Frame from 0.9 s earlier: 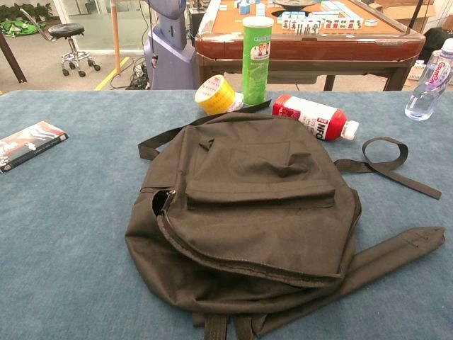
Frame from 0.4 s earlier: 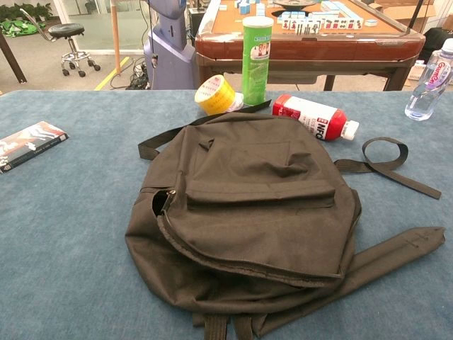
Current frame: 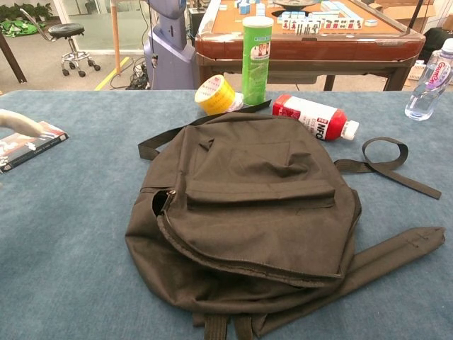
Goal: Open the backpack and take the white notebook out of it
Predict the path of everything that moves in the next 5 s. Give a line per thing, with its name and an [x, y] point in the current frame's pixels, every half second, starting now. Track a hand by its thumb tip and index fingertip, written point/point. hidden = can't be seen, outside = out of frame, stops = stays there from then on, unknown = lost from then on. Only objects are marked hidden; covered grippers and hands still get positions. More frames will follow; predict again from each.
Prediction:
black backpack: [249, 215] [249, 215] [249, 215] [250, 215] [246, 236] [243, 245] [235, 230] [230, 219] [231, 222] [240, 224] [243, 221]
white notebook: hidden hidden hidden hidden hidden [256, 231] [251, 220] [248, 212] [249, 212] [255, 212] [256, 212]
left robot hand: [0, 186]/[42, 133] [110, 246]/[156, 197] [180, 237]/[213, 205] [191, 199]/[212, 198] [198, 221]/[222, 230] [206, 167]/[227, 169] [190, 119]/[204, 119] [177, 100]/[187, 100] [177, 112]/[188, 111] [191, 117]/[201, 116] [186, 113]/[196, 112]
right robot hand: outside outside outside outside outside outside outside [342, 246]/[319, 220] [278, 256]/[260, 235] [321, 274]/[296, 246] [289, 267]/[263, 233]

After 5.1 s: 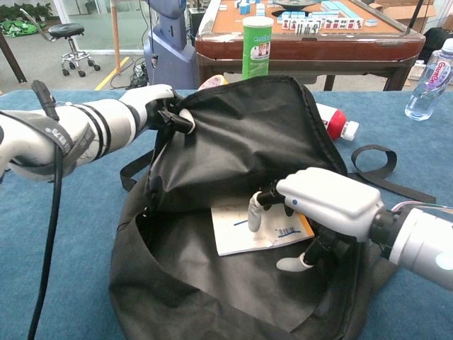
black backpack: [243, 220] [243, 222] [241, 220] [241, 217] [241, 215] [241, 214] [241, 221] [242, 237] stops
white notebook: [256, 212] [256, 212] [254, 208] [254, 204] [258, 197] [308, 188] [347, 89] [358, 46] [314, 70] [280, 117] [299, 144]
left robot hand: [184, 112]/[195, 111] [183, 114]/[194, 113] [179, 116]/[190, 115] [176, 116]/[186, 115] [171, 114]/[181, 113] [164, 115]/[174, 114] [161, 137]/[172, 135] [179, 158]/[195, 151] [163, 139]/[187, 134] [134, 132]/[160, 125] [120, 140]/[147, 127]
right robot hand: [279, 265]/[253, 229] [271, 262]/[243, 225] [259, 242]/[238, 218] [252, 217]/[237, 207] [258, 188]/[244, 188] [313, 99]/[294, 111] outside outside outside [312, 37]/[287, 23] [333, 79]/[291, 32]

